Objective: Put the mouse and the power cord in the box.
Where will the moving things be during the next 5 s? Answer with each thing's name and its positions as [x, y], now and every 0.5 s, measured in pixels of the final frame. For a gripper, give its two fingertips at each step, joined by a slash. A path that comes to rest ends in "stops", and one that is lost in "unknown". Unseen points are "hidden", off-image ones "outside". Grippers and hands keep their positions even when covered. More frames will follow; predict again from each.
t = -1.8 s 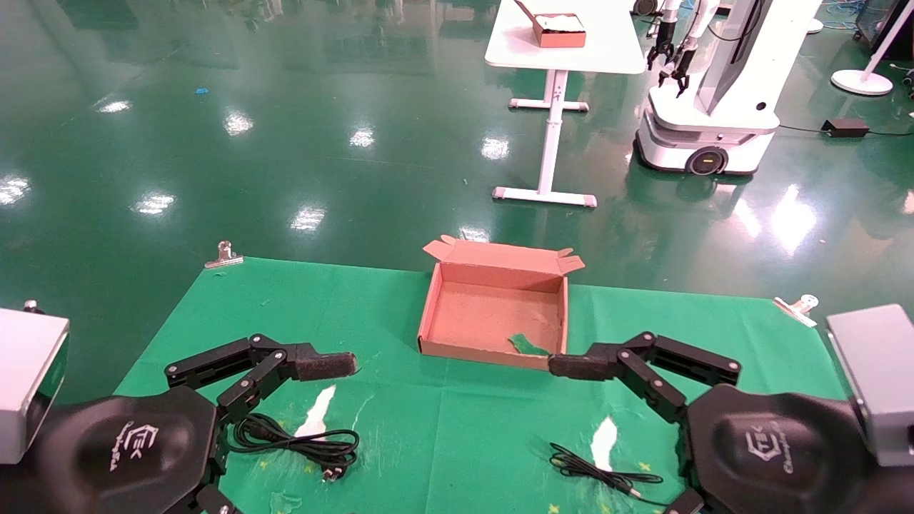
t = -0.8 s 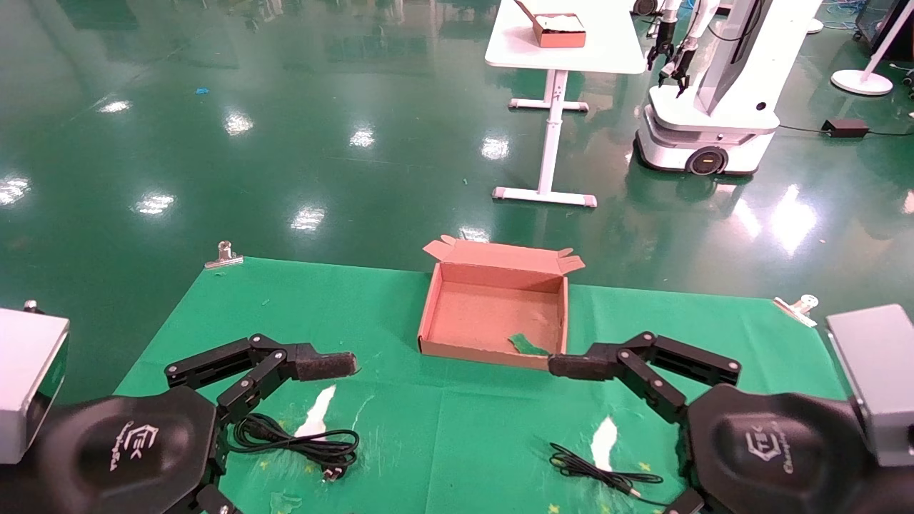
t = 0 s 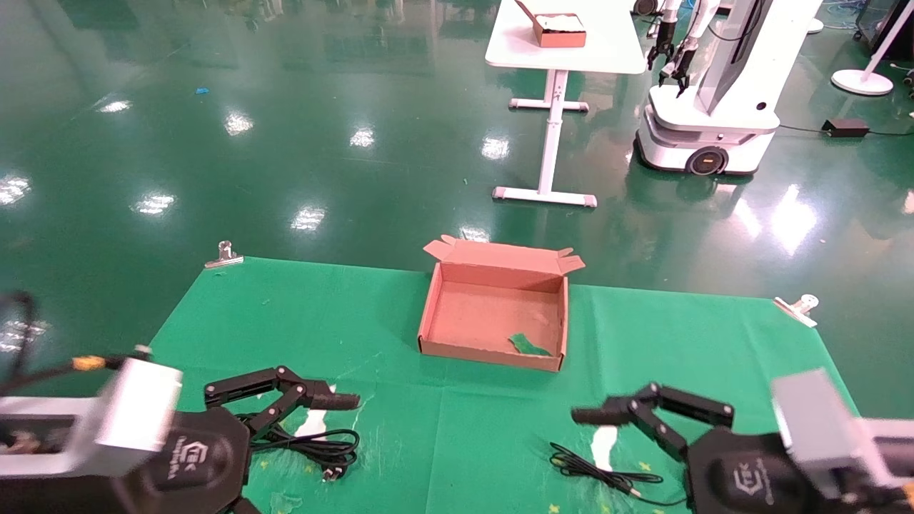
black coiled power cord: [296, 445] [296, 445] [296, 445] [296, 445] [296, 445] [296, 445] [300, 444] [299, 418] [375, 295] [419, 228] [405, 234]
black wired mouse: [711, 478] [711, 478] [711, 478] [711, 478] [711, 478] [711, 478] [711, 478] [711, 454] [611, 341] [528, 291] [501, 317]
robot's left gripper: outside/[352, 417] [305, 486]/[320, 416] [276, 469]/[295, 411] [276, 469]/[295, 412] [275, 466]/[293, 414] [283, 458]/[295, 423] [289, 447]/[293, 434] [295, 432]/[296, 423] [368, 300]/[366, 293] [438, 204]/[435, 197] [403, 243]/[400, 236]
robot's right gripper: outside/[585, 412] [627, 504]/[625, 431] [620, 479]/[615, 418] [612, 483]/[607, 423] [609, 480]/[604, 426] [604, 471]/[601, 435] [601, 460]/[600, 447] [609, 412]/[609, 408] [617, 272]/[618, 268] [517, 260]/[519, 256] [500, 302]/[502, 298]

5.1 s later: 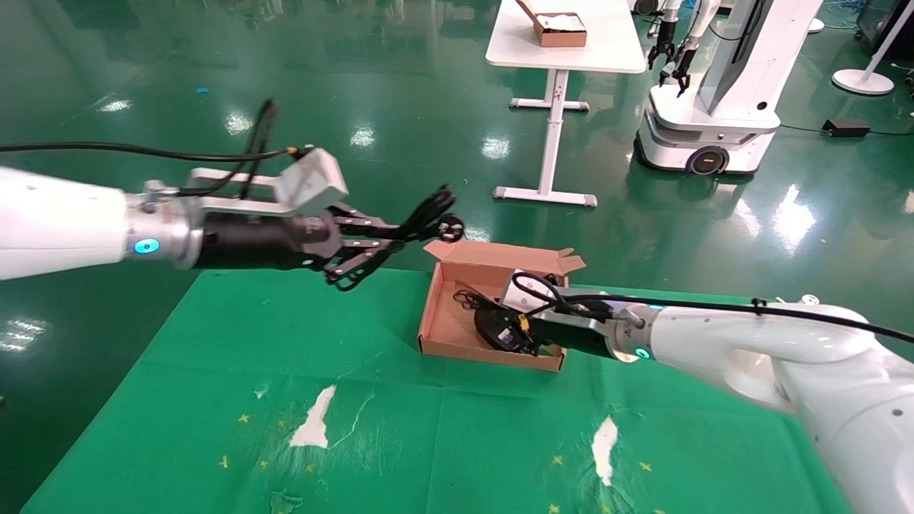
black coiled power cord: [403, 236] [500, 257] [517, 306] [519, 322] [515, 321] [502, 331] [501, 335] stops
robot's left gripper: [408, 247]/[406, 240] [478, 262]/[478, 254] [511, 310]/[512, 302] [499, 319]/[499, 312] [502, 310]/[502, 303] [503, 316]/[502, 302] [509, 369]/[500, 334] [505, 403]/[484, 348] [466, 417]/[443, 346] [380, 473]/[371, 366] outside/[337, 386]
robot's right gripper: [506, 298]/[508, 293] [584, 248]/[592, 230] [662, 275]/[678, 230] [676, 300]/[691, 239] [680, 289]/[697, 228] [631, 266]/[648, 201] [605, 285]/[624, 220] [578, 320]/[599, 250] [561, 370]/[580, 287] [555, 450]/[567, 342] [559, 506]/[564, 377]

